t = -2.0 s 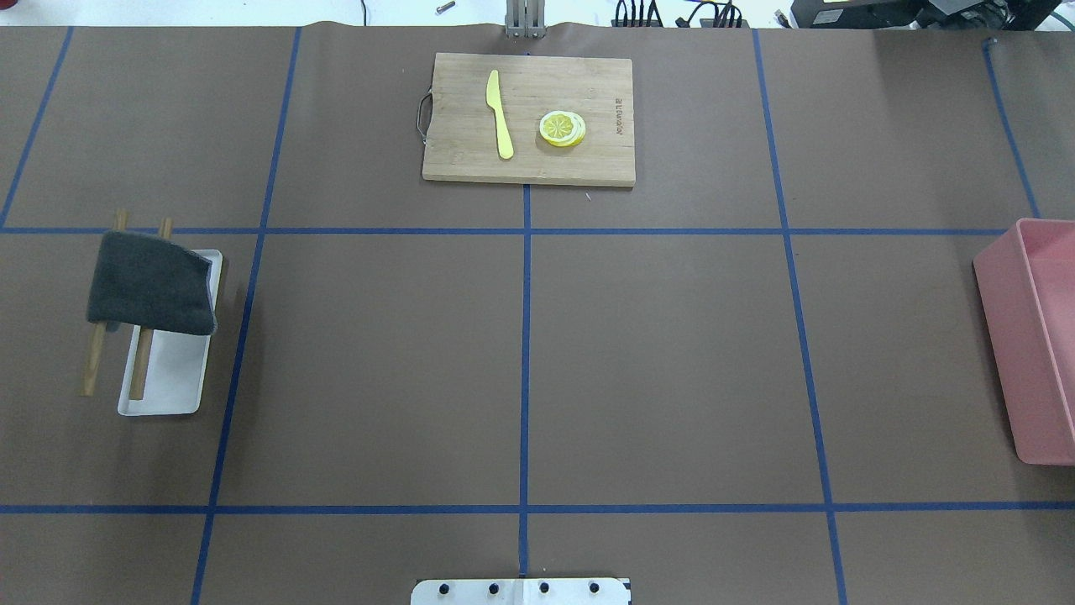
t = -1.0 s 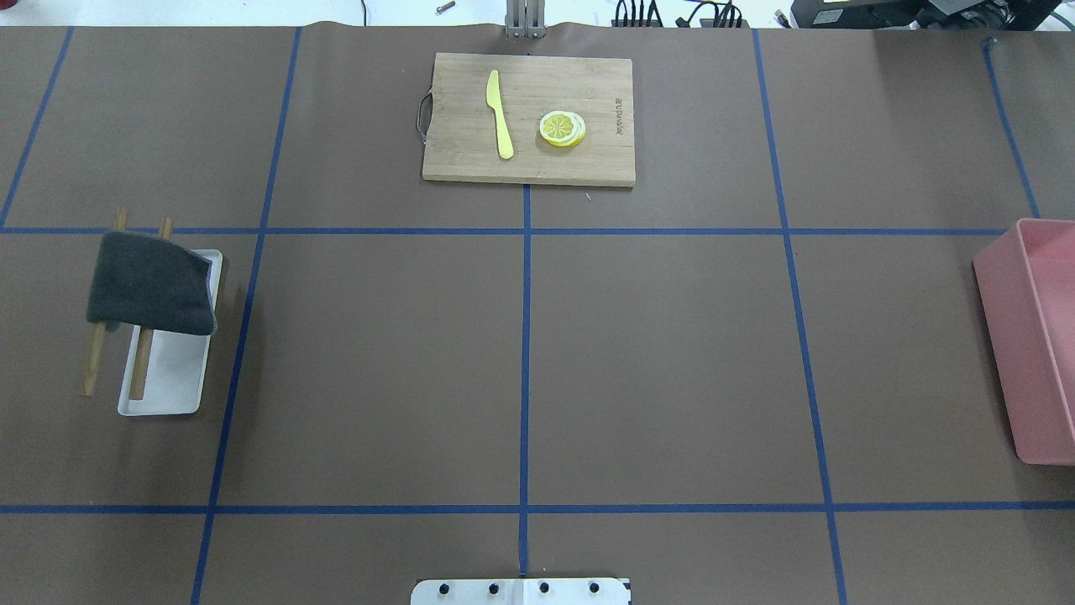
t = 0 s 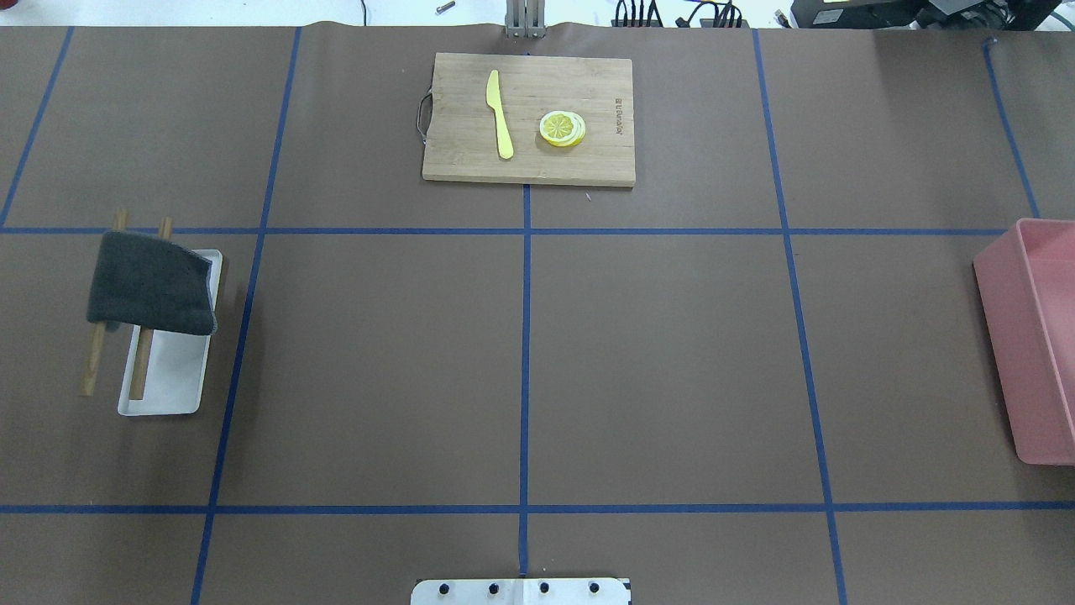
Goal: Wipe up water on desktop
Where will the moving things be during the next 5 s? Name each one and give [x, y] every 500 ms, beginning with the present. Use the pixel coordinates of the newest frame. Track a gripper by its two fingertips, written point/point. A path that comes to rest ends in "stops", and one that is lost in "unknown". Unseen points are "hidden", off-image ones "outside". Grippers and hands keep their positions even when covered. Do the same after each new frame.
robot's left gripper: outside outside outside outside outside outside outside outside outside/[22, 197] [51, 259]/[107, 238] [74, 278]/[125, 260]

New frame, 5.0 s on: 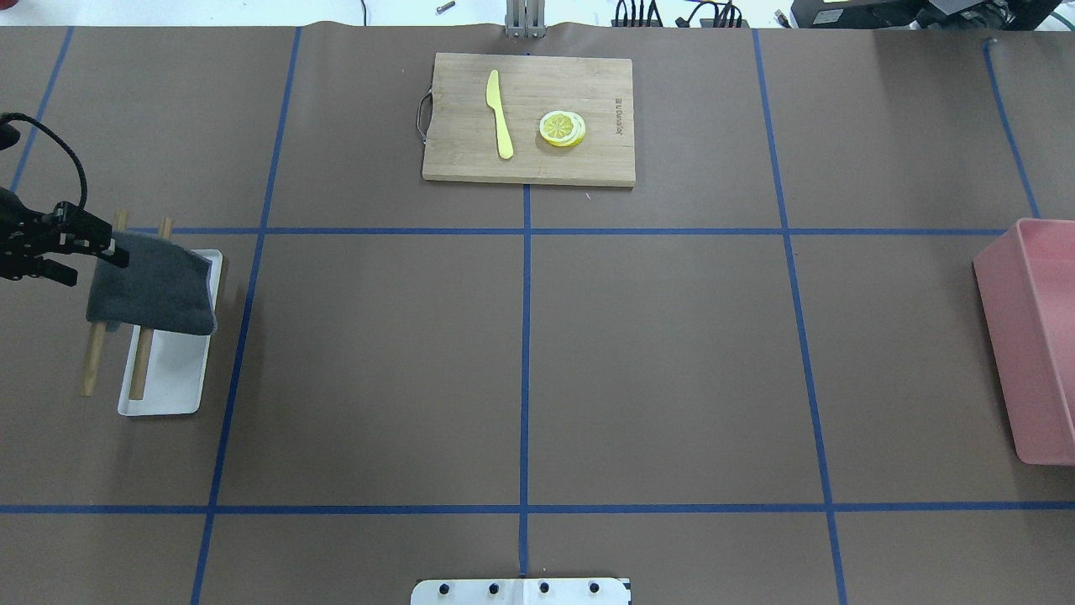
dark grey cloth: [151, 282] [151, 282] [150, 281] [140, 273] [85, 217] [181, 217] [314, 233] [447, 248] [497, 264] [516, 279] [534, 295]
robot's left gripper: [75, 278]/[125, 261] [87, 279]/[123, 268] [102, 277]/[107, 275] [86, 254]/[88, 253] [29, 200]/[31, 198] [139, 131]/[140, 129] [308, 155]/[309, 153] [431, 211]/[432, 208] [504, 231]/[506, 228] [512, 236]/[513, 234] [521, 258]/[522, 256]
robot's right gripper: outside outside outside outside outside [976, 154]/[1022, 137] [776, 178]/[822, 156] [603, 264]/[654, 231] [528, 322]/[581, 280] [534, 325]/[587, 283] [542, 323]/[594, 282]

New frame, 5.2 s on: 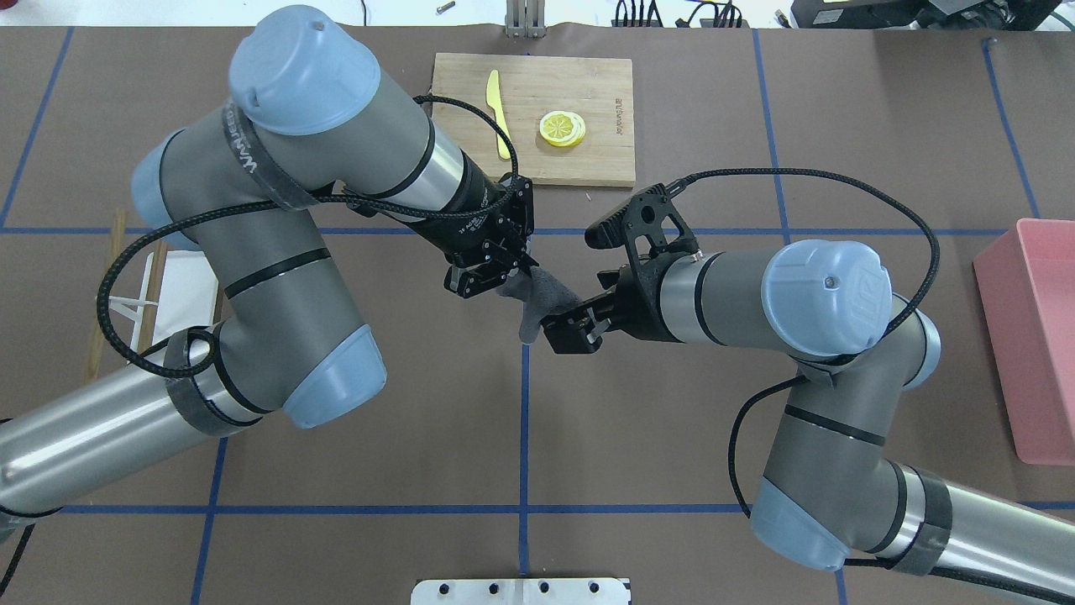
dark grey cloth: [541, 301] [556, 310] [556, 312] [558, 313] [561, 312] [564, 304] [638, 309] [733, 285] [826, 265] [863, 270] [861, 291]
robot's left gripper: [527, 269]/[529, 266] [543, 288]/[545, 285] [543, 290]/[545, 288] [544, 290]/[545, 287] [541, 290]/[543, 287] [518, 300]/[551, 254] [470, 259]/[517, 194] [384, 228]/[443, 175] [278, 191]/[353, 165] [186, 159]/[266, 146] [155, 166]/[235, 158]
robot's right gripper: [543, 323]/[595, 281] [547, 321]/[593, 284] [557, 312]/[580, 294] [565, 309]/[577, 300] [571, 305]/[572, 304] [583, 306]/[585, 305] [654, 311]/[655, 310] [743, 282]/[745, 281] [834, 258]/[835, 256] [909, 243]/[910, 242] [901, 271]/[902, 270]

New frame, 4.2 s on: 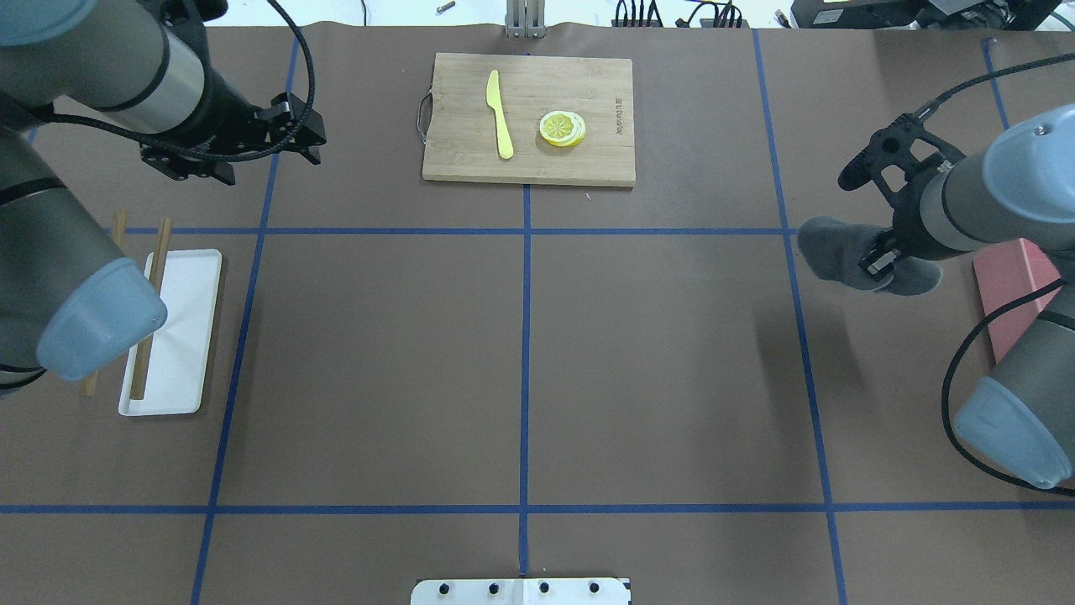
dark grey cloth: [863, 257] [862, 278] [861, 299] [852, 326] [813, 373] [800, 391] [849, 335] [864, 278] [864, 296] [870, 369] [826, 417]
robot's left gripper: [233, 174]/[311, 156] [174, 163]/[254, 151] [119, 168]/[201, 164] outside/[60, 175] outside outside outside outside outside outside outside
robot's right gripper: [874, 247]/[875, 246] [914, 250]/[915, 248] [888, 285]/[889, 284] [845, 326]/[846, 325] [800, 383]/[800, 382] [795, 394]/[796, 393] [856, 327]/[857, 326] [876, 262]/[877, 261] [857, 300]/[858, 299] [866, 381]/[867, 380] [813, 422]/[814, 421]

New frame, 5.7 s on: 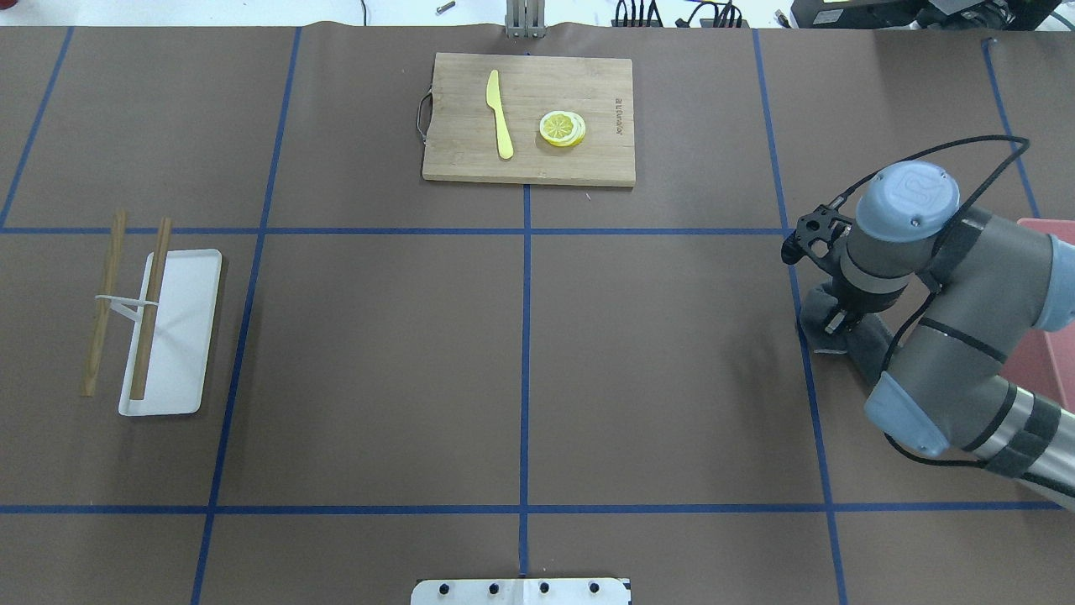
dark grey cloth: [845, 331] [867, 255] [920, 176] hidden hidden [1060, 336] stops
robot's right gripper: [838, 327]/[839, 326] [863, 249]/[864, 248] [951, 169]/[953, 168] outside outside outside outside outside outside stops

